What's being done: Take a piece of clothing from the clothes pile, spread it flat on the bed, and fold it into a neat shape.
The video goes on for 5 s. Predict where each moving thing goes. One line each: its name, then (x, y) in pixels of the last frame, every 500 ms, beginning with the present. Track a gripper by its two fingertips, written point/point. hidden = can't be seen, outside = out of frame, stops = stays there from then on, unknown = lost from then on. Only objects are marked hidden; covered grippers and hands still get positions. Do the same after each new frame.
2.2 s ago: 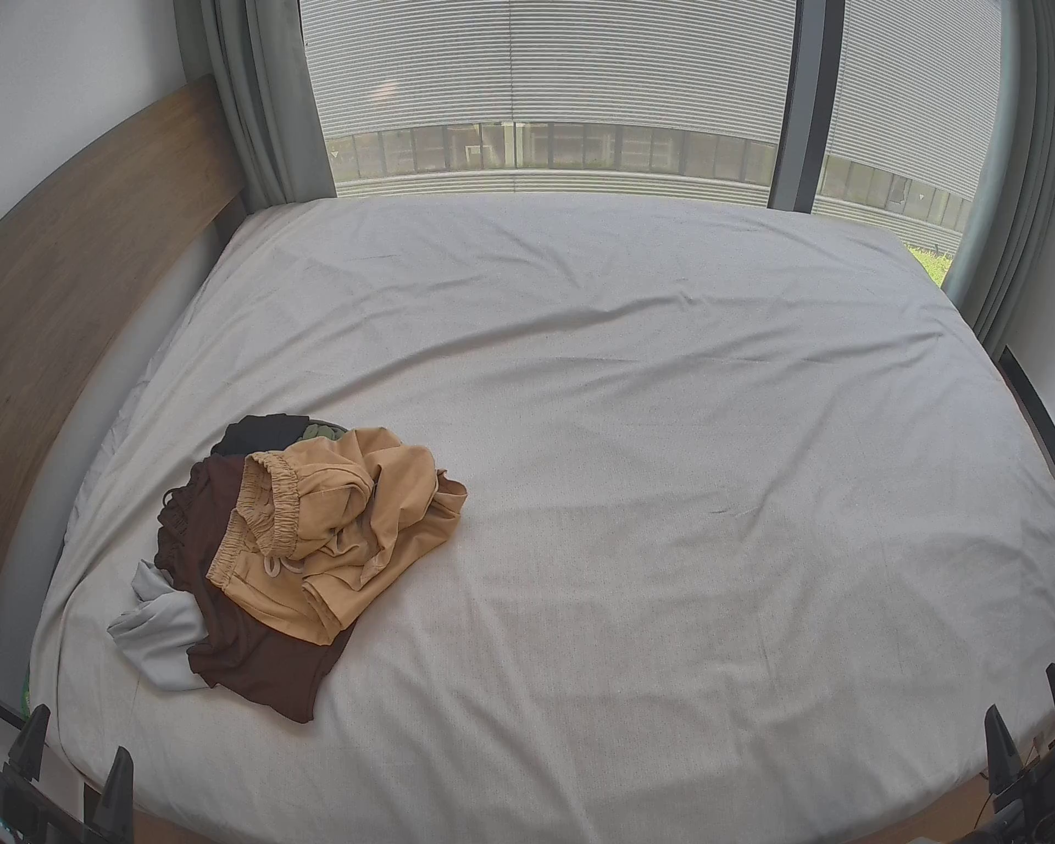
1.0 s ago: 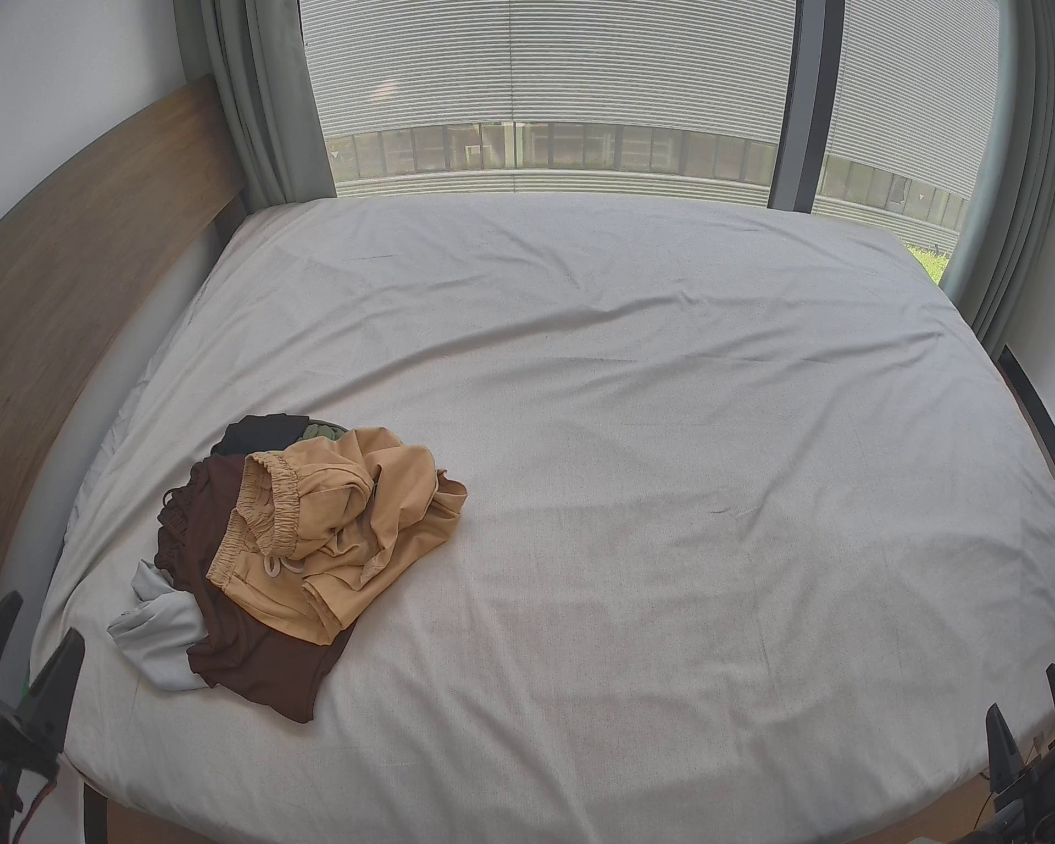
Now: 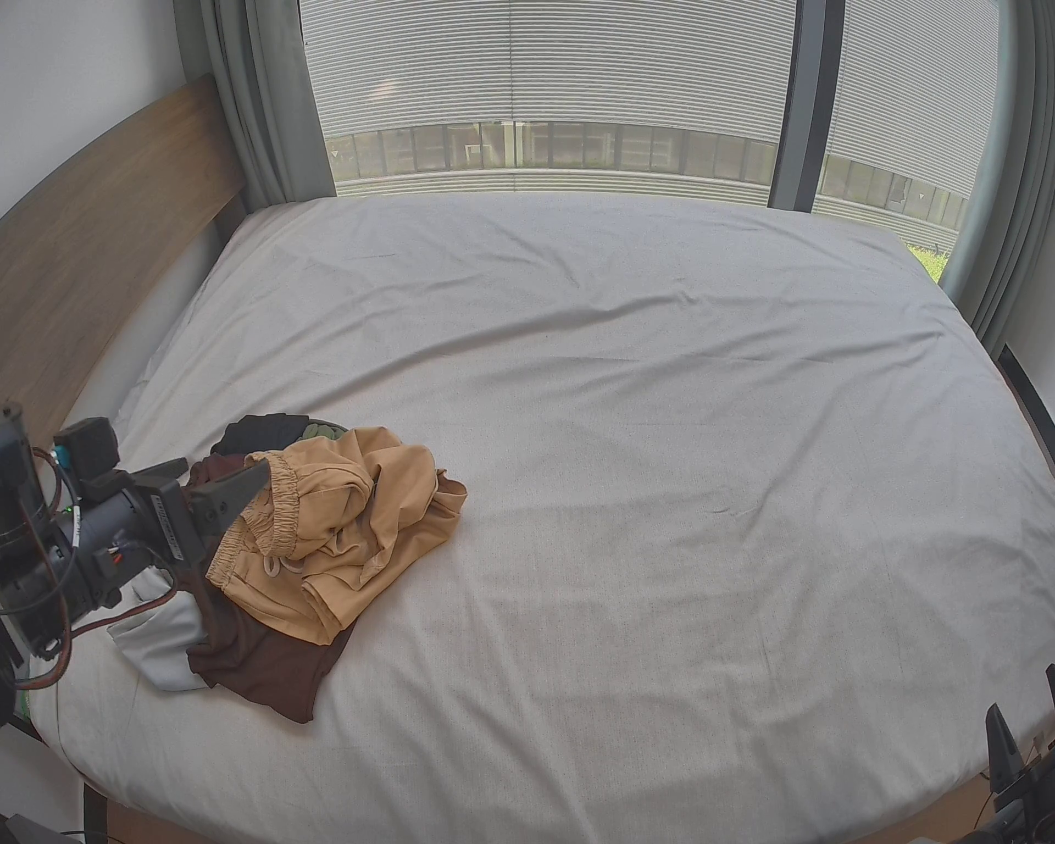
robot's left gripper: (184, 460)/(262, 464) (236, 483)/(309, 476) (241, 493)/(309, 482) (247, 492)/(310, 475) (261, 490)/(323, 472) (274, 493)/(333, 474) (282, 491)/(340, 471) (317, 483)/(319, 481) (326, 467)/(329, 465) (329, 451)/(330, 447) (327, 449)/(328, 445)

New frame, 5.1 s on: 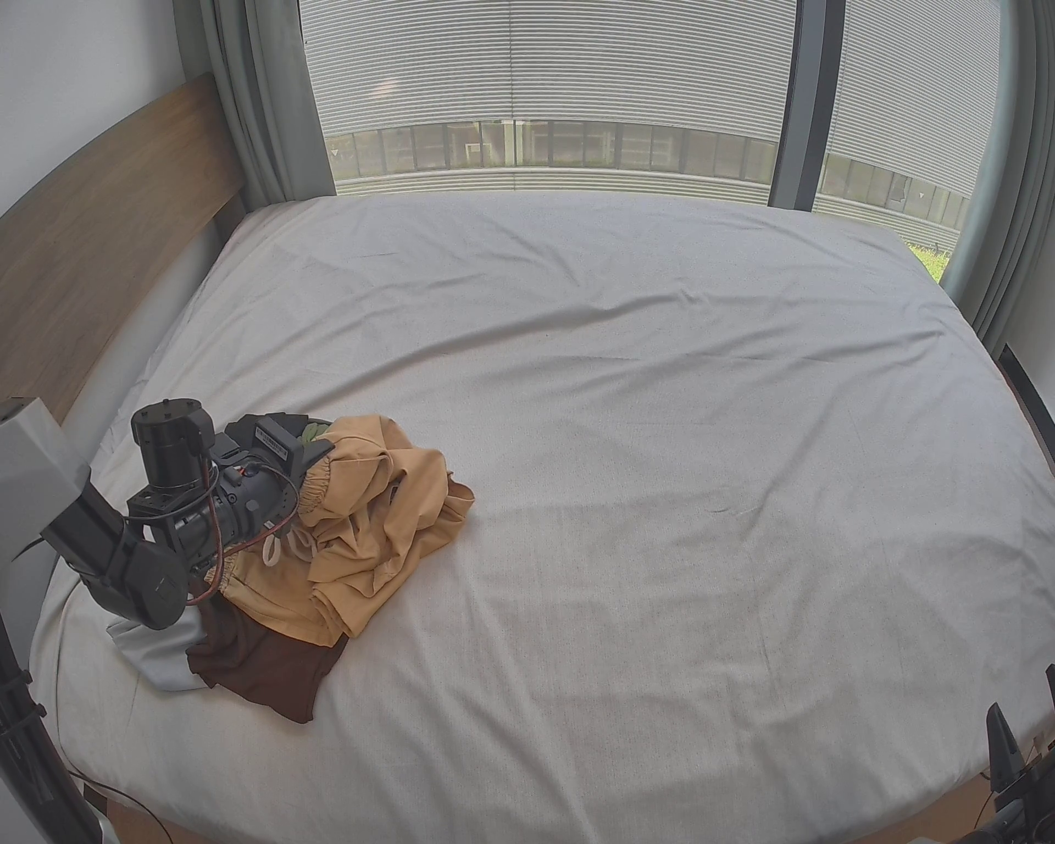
tan drawstring shorts: (341, 526) (349, 526) (366, 527) (392, 524) (452, 531) (516, 537) (594, 538) (653, 526) (679, 516) (645, 507) (596, 511)
robot's left gripper: (330, 448)/(330, 445) (348, 429)/(348, 424) (395, 411)/(396, 406) (429, 396)/(429, 390) (469, 392)/(470, 386) (560, 354)/(560, 347) (668, 292)/(668, 284) (751, 255)/(750, 246) (747, 232)/(744, 223) (639, 272)/(637, 265) (516, 271)/(514, 264)

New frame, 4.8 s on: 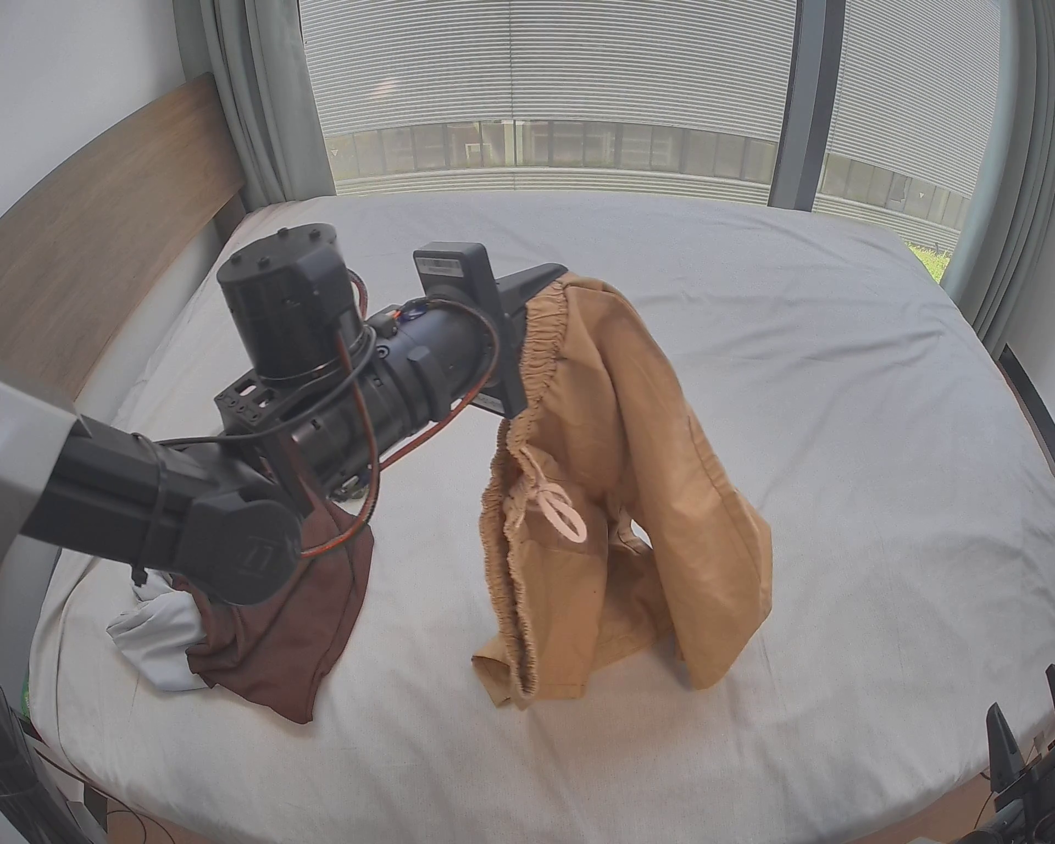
tan drawstring shorts: (617, 501) (565, 525) (514, 549) (516, 567) (518, 582) stops
robot's left gripper: (562, 275)/(560, 268) (465, 285)/(464, 279) (413, 373)/(414, 368) (388, 487)/(391, 486) (386, 526)/(389, 525) (390, 516)/(393, 516) (386, 505)/(389, 504) (384, 500)/(387, 499) (372, 493)/(375, 492) (360, 486)/(363, 485) (361, 487)/(364, 486)
robot's right gripper: (998, 700)/(1052, 664) (998, 700)/(1052, 664) (998, 700)/(1052, 664) (998, 701)/(1052, 664) (998, 700)/(1052, 664) outside (1020, 435)/(1034, 415) (817, 439)/(853, 417) (746, 543)/(785, 520) (706, 549)/(745, 534) (666, 581)/(703, 578)

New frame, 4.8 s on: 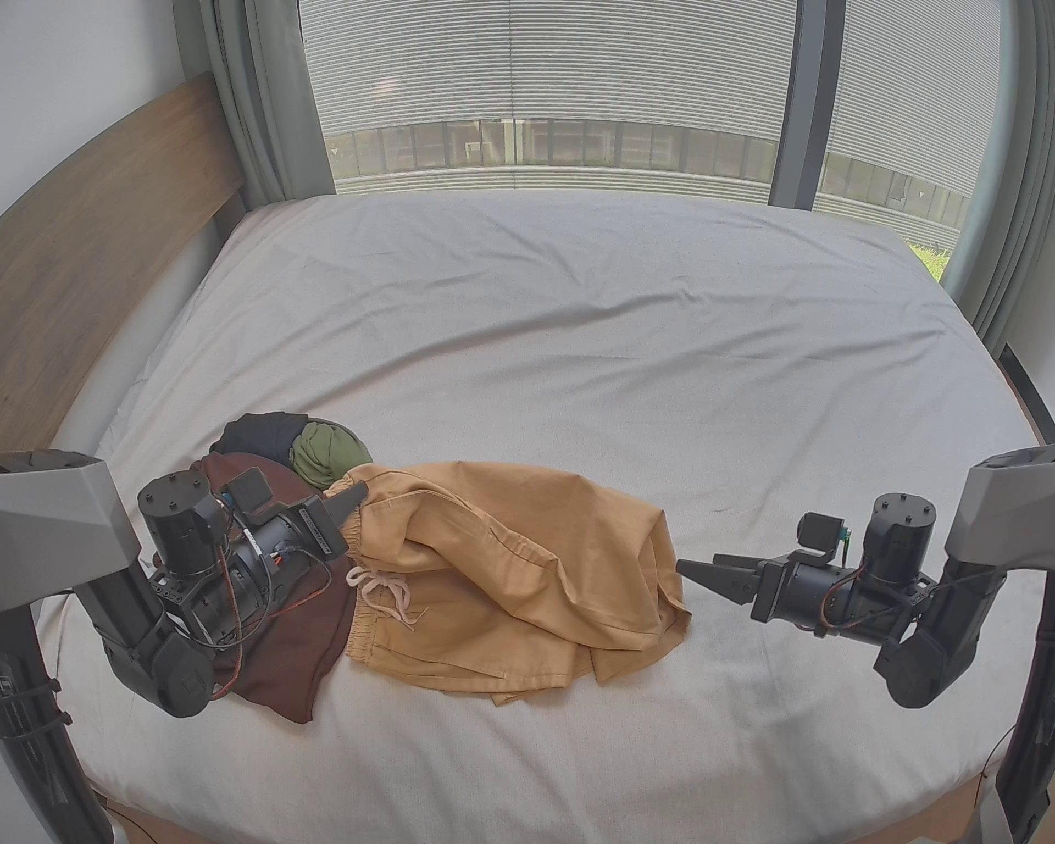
robot's left gripper: (360, 486)/(363, 485) (362, 488)/(365, 487) (366, 493)/(369, 492) (366, 493)/(369, 492) (367, 494)/(370, 493) (375, 510)/(378, 509) (376, 515)/(379, 514) (376, 514)/(379, 513) (374, 507)/(377, 506) stops
robot's right gripper: (682, 558)/(718, 552) (659, 582)/(692, 590) (640, 603)/(676, 610) (622, 612)/(659, 617) (658, 601)/(660, 602) (679, 575)/(682, 575) (640, 615)/(669, 614) (629, 634)/(667, 634) (655, 623)/(677, 622) (649, 628)/(671, 622) (626, 634)/(652, 618)

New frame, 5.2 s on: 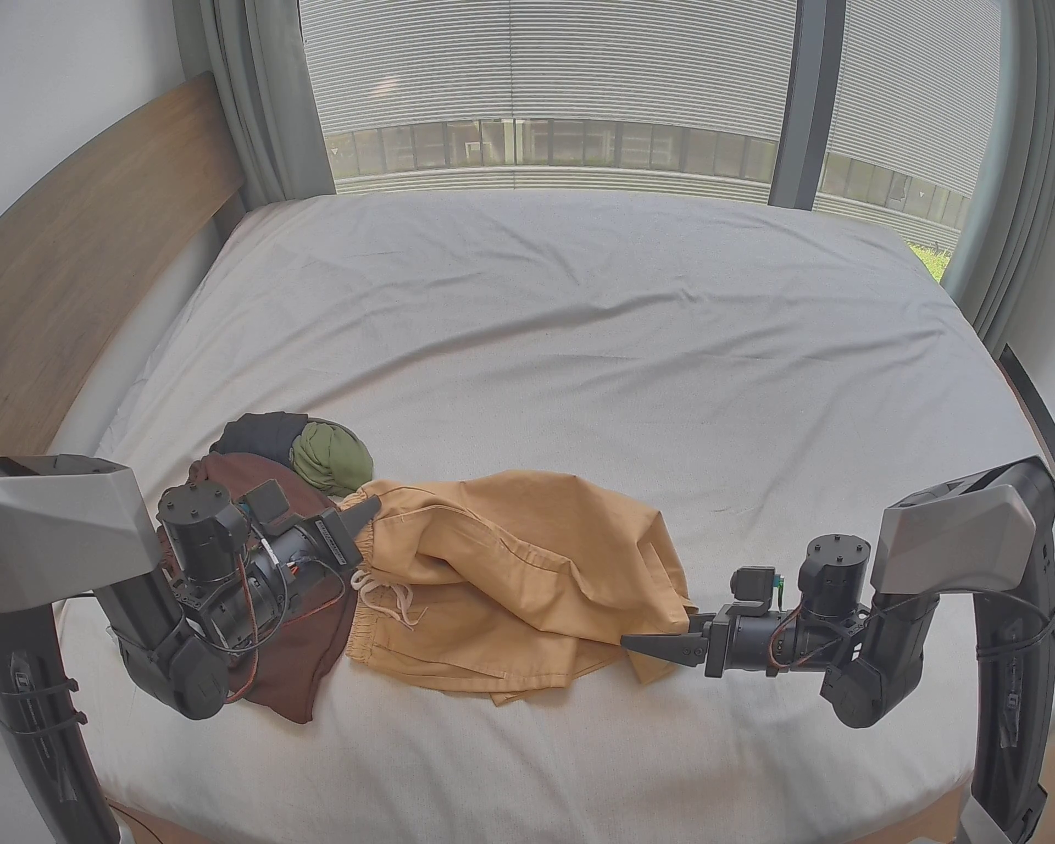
tan drawstring shorts: (516, 580) (516, 580) (513, 569) (520, 555) (524, 546) (528, 537) (531, 531) stops
robot's left gripper: (373, 501)/(376, 499) (373, 499)/(376, 498) (360, 466)/(363, 464) (348, 437)/(351, 436) (342, 427)/(344, 426) (336, 424)/(339, 422) (325, 426)/(328, 425) (322, 424)/(325, 423) (308, 426)/(311, 426) (301, 423)/(304, 423) (299, 423)/(302, 423)
robot's right gripper: (624, 635)/(650, 617) (632, 625)/(641, 619) (670, 589)/(671, 588) (709, 538)/(710, 537) (728, 490)/(729, 489) (746, 458)/(747, 457) (770, 427)/(770, 427) (775, 419)/(776, 419) (784, 408)/(785, 409) stops

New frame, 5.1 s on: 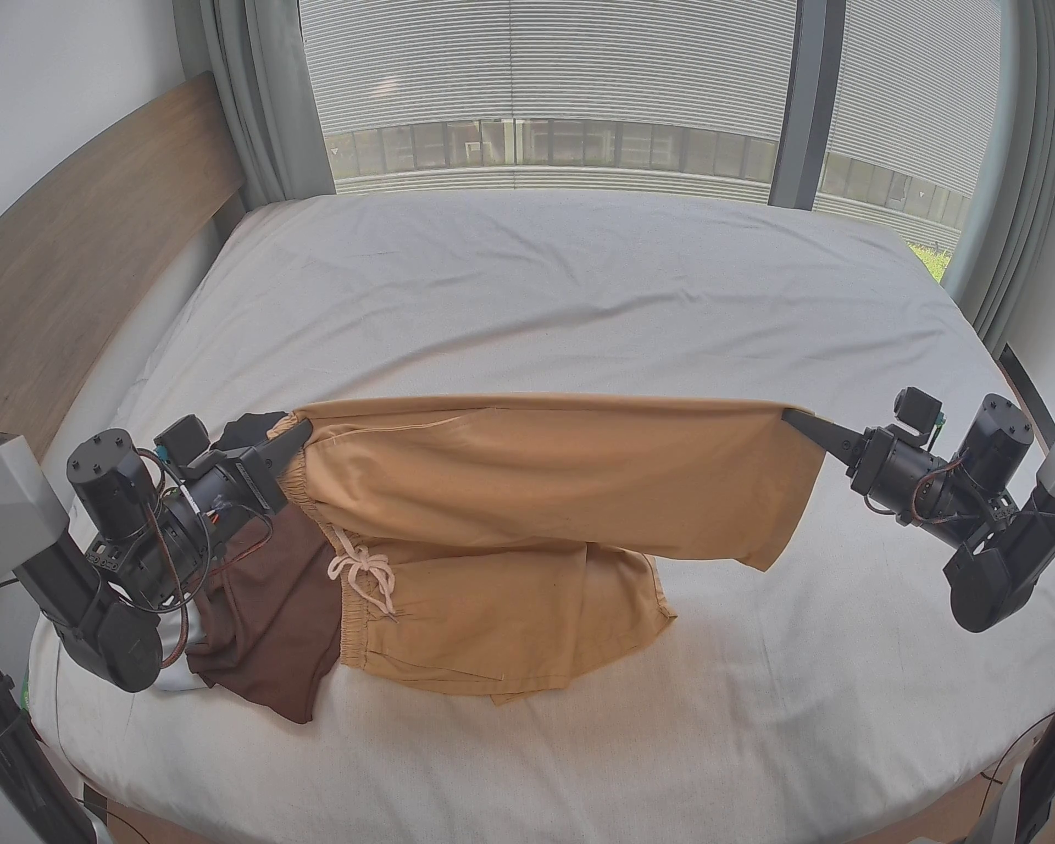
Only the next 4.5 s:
tan drawstring shorts: (531, 524) (524, 516) (521, 508) (520, 508) (519, 508) (518, 506) (518, 506) (518, 506) (518, 506) (520, 527)
robot's left gripper: (299, 423)/(302, 423) (298, 413)/(301, 412) (300, 385)/(303, 384) (312, 396)/(315, 395) (320, 384)/(323, 383) (325, 369)/(328, 368) (333, 372)/(336, 371) (339, 379)/(342, 378) (342, 381)/(345, 380) (323, 386)/(364, 365)
robot's right gripper: (792, 407)/(792, 408) (780, 400)/(781, 401) (759, 374)/(760, 375) (748, 385)/(750, 386) (738, 379)/(740, 380) (724, 371)/(726, 372) (714, 363)/(716, 364) (707, 363)/(709, 364) (702, 358)/(703, 359) (692, 341)/(715, 352)

